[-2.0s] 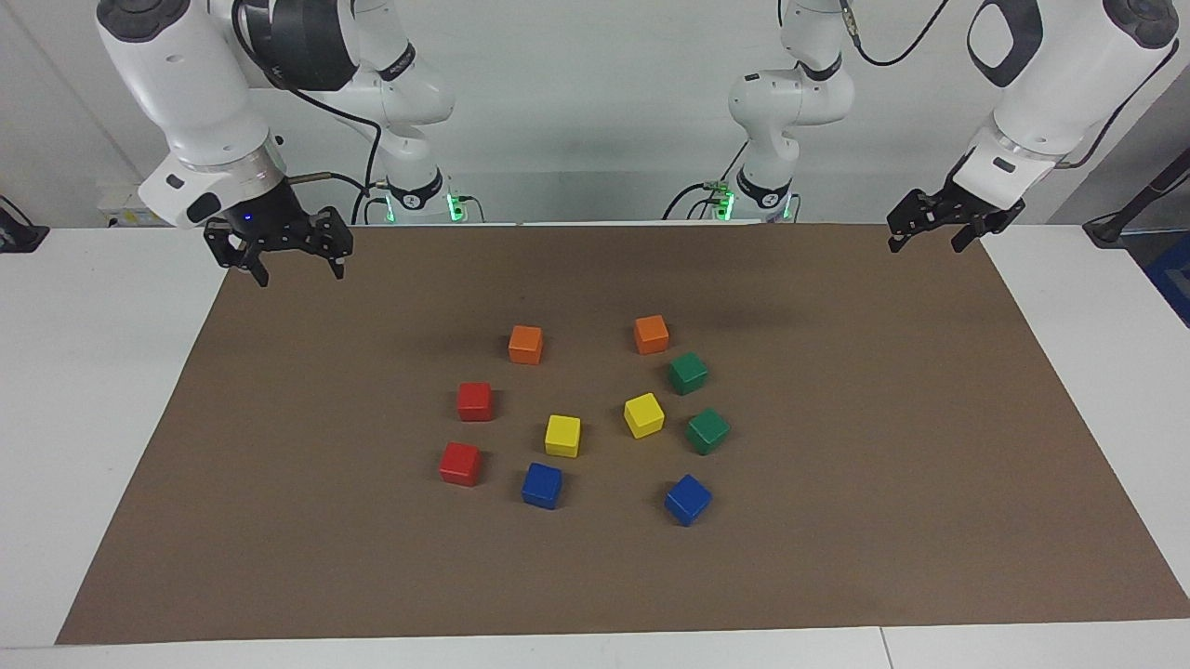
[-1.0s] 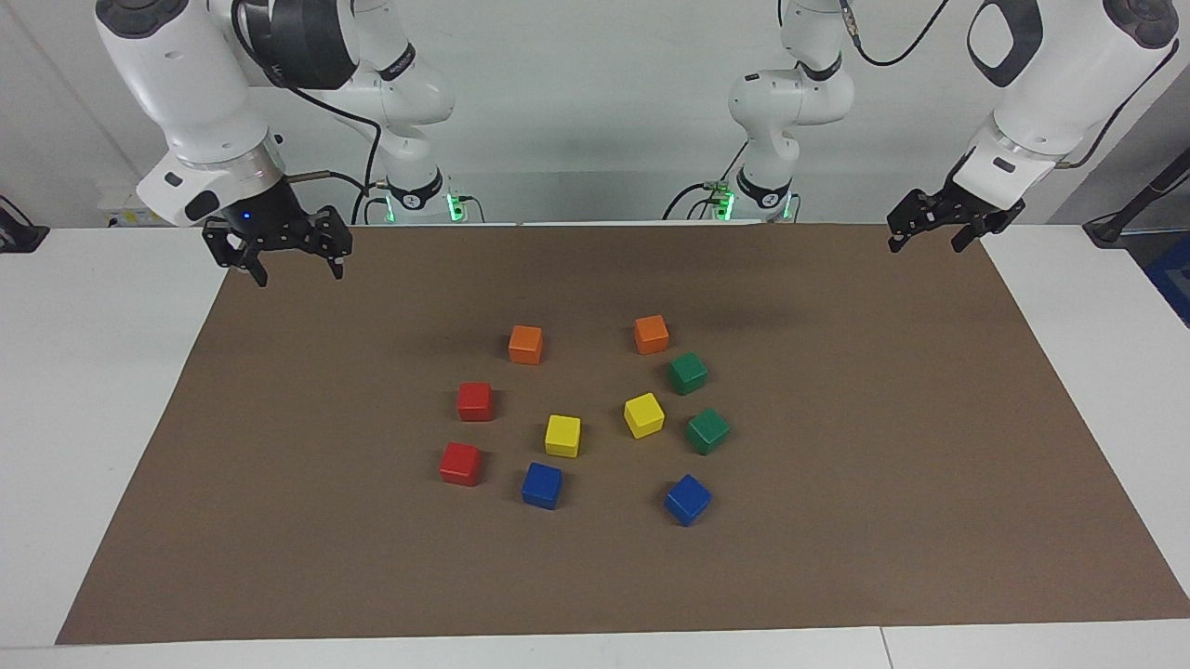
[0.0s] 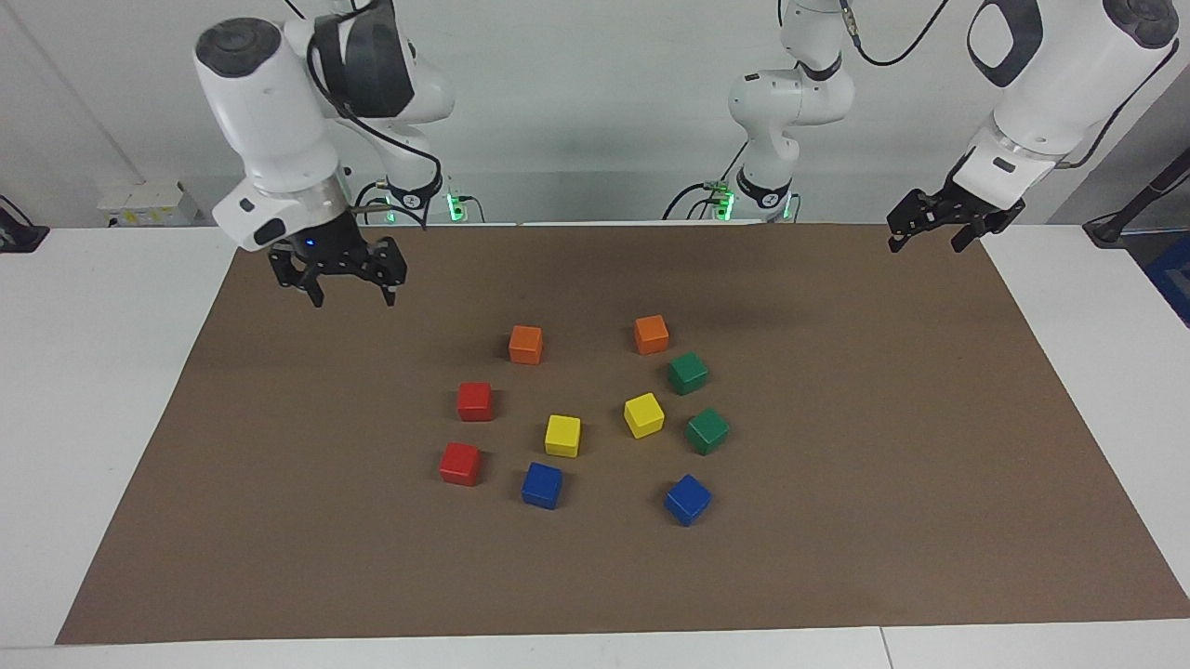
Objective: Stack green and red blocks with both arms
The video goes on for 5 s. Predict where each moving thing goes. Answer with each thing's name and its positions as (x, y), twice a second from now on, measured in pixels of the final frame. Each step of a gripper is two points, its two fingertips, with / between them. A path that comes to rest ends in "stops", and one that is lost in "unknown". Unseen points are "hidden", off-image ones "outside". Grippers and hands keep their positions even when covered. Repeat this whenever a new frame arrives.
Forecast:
red cube: (474, 401) (474, 401) (474, 401) (474, 401) (474, 401) (471, 403) (464, 405) (329, 385) (307, 401) (309, 410) (310, 413)
green cube: (688, 374) (688, 374) (688, 374) (688, 374) (688, 374) (690, 374) (738, 367) (907, 375) (881, 381) (855, 383) (848, 383)
robot's left gripper: (898, 247)/(956, 245) (854, 288)/(906, 277) (731, 353)/(778, 338) (697, 388)/(740, 372) (682, 394)/(724, 376) (682, 393)/(712, 376) (742, 381)/(768, 369) (909, 384)/(938, 382) (874, 392)/(902, 390) (846, 395)/(873, 390) (838, 397)/(872, 393)
robot's right gripper: (351, 321)/(414, 323) (422, 382)/(477, 389) (436, 392)/(488, 398) (440, 393)/(491, 397) (447, 393)/(497, 396) (456, 400)/(492, 402) (453, 402)/(481, 404) (323, 384)/(355, 383) (299, 399)/(330, 397) (300, 410)/(330, 408) (283, 410)/(336, 406)

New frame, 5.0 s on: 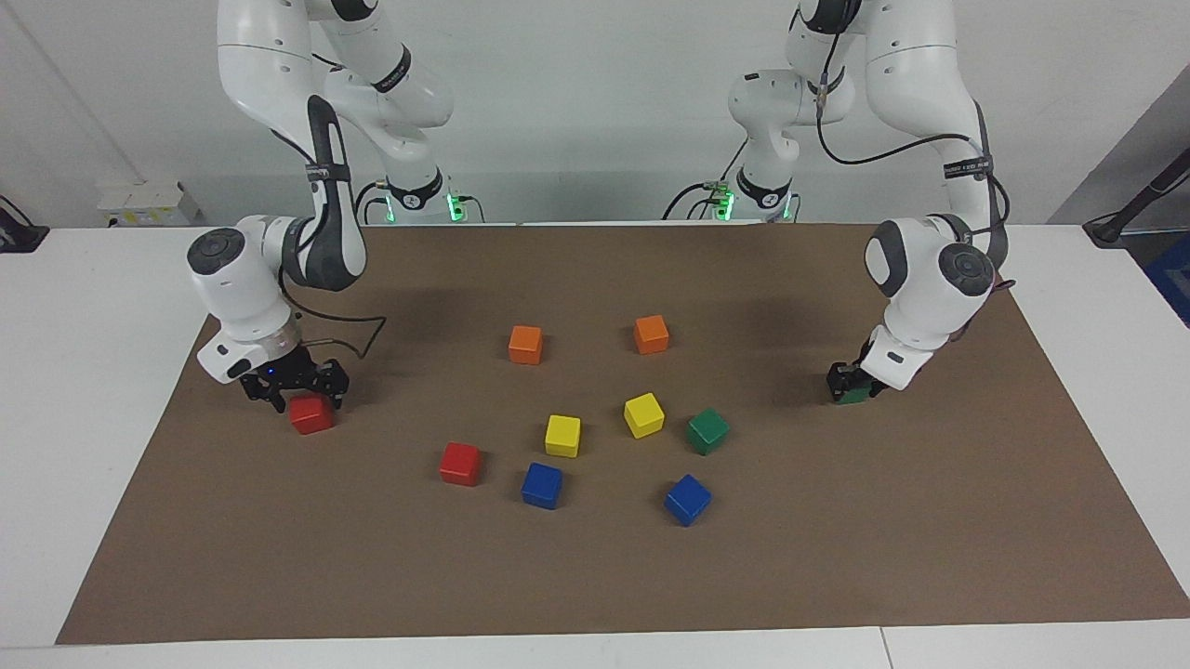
red cube: (459, 463) (459, 463) (459, 463) (459, 463) (459, 463) (458, 465) (435, 458) (296, 407) stops
green cube: (707, 431) (707, 431) (707, 431) (707, 431) (706, 431) (714, 429) (791, 408) (864, 371) stops
robot's left gripper: (840, 397)/(870, 393) (833, 403)/(879, 389) (713, 435)/(751, 406) (714, 450)/(748, 419) (697, 451)/(730, 421) (701, 446)/(719, 427) (820, 400)/(847, 388) (851, 378)/(880, 373) stops
robot's right gripper: (285, 410)/(336, 406) (293, 398)/(354, 395) (403, 415)/(460, 423) (433, 461)/(486, 471) (432, 471)/(484, 482) (443, 480)/(480, 488) (414, 477)/(447, 480) (282, 424)/(318, 423) (287, 424)/(320, 422) (284, 420)/(316, 419) (270, 417)/(323, 415)

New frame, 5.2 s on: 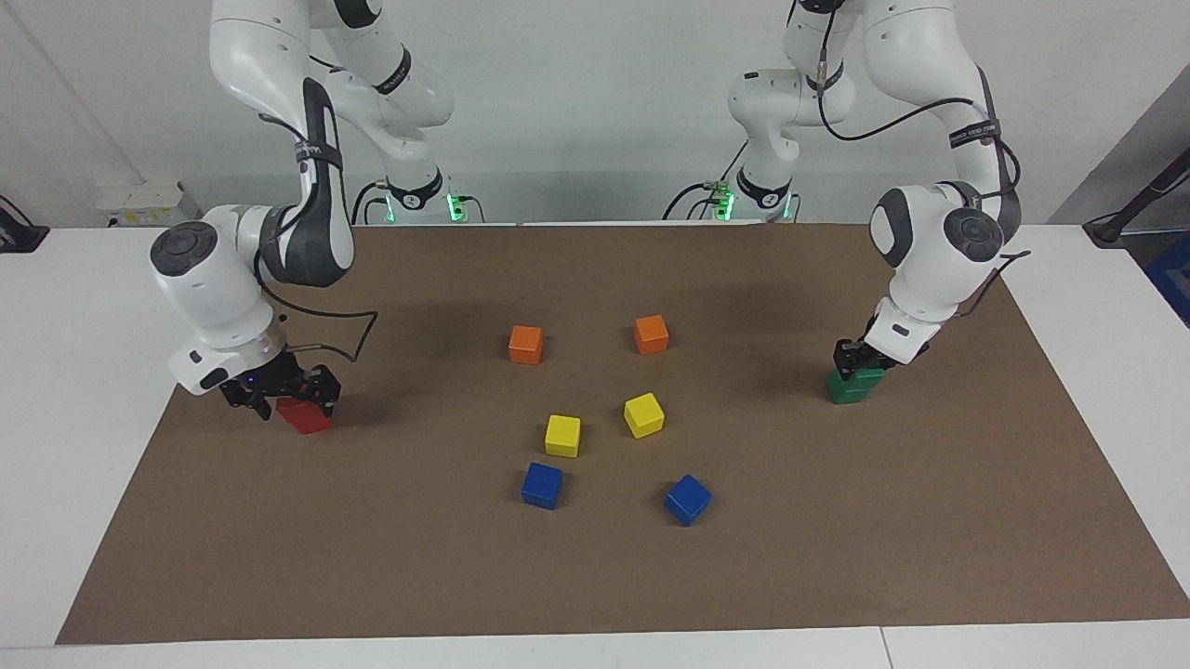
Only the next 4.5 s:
robot's left gripper: (848, 377)/(876, 373) (838, 373)/(887, 367) (865, 344)/(918, 338) (875, 290)/(931, 285) (867, 282)/(921, 277) (870, 291)/(924, 285) (865, 294)/(919, 289) (865, 288)/(919, 283) (879, 268)/(936, 263) (887, 266)/(945, 261)
robot's right gripper: (269, 416)/(326, 414) (257, 368)/(324, 361) (249, 300)/(322, 293) (253, 290)/(325, 283) (250, 273)/(321, 266) (251, 256)/(323, 250) stops

